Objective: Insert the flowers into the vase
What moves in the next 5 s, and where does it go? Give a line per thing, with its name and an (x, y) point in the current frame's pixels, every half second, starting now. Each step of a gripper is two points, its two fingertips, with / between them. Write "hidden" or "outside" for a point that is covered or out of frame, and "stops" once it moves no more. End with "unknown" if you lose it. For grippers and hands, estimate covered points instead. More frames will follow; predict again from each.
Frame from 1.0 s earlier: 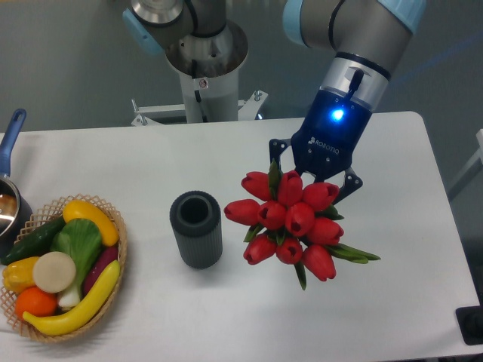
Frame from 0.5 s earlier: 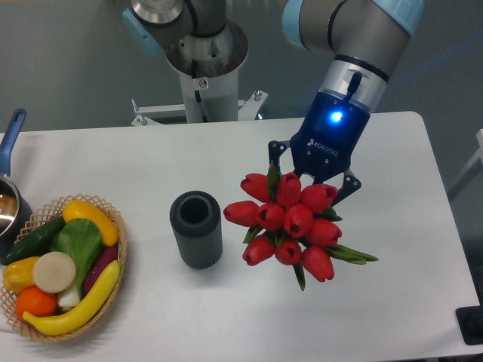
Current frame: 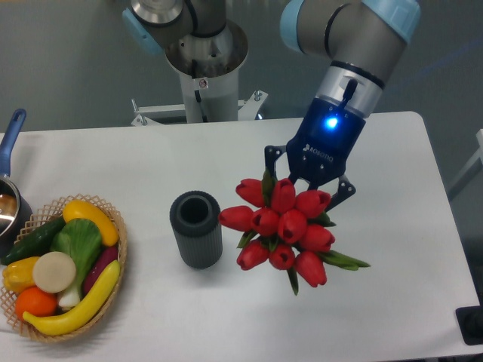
red tulip bouquet: (284, 230) (252, 253) (230, 224) (212, 179) (193, 174) (174, 173) (163, 176) (171, 179) (188, 188) (188, 199) (189, 203)
gripper: (288, 229)/(275, 222) (262, 256)/(248, 247) (236, 235)/(221, 223) (214, 204)/(199, 189) (195, 199)/(180, 182) (179, 201)/(166, 185) (169, 204)/(158, 189) (180, 204)/(168, 191) (196, 215)/(184, 201) (203, 222)/(182, 197) (212, 223)/(181, 189)

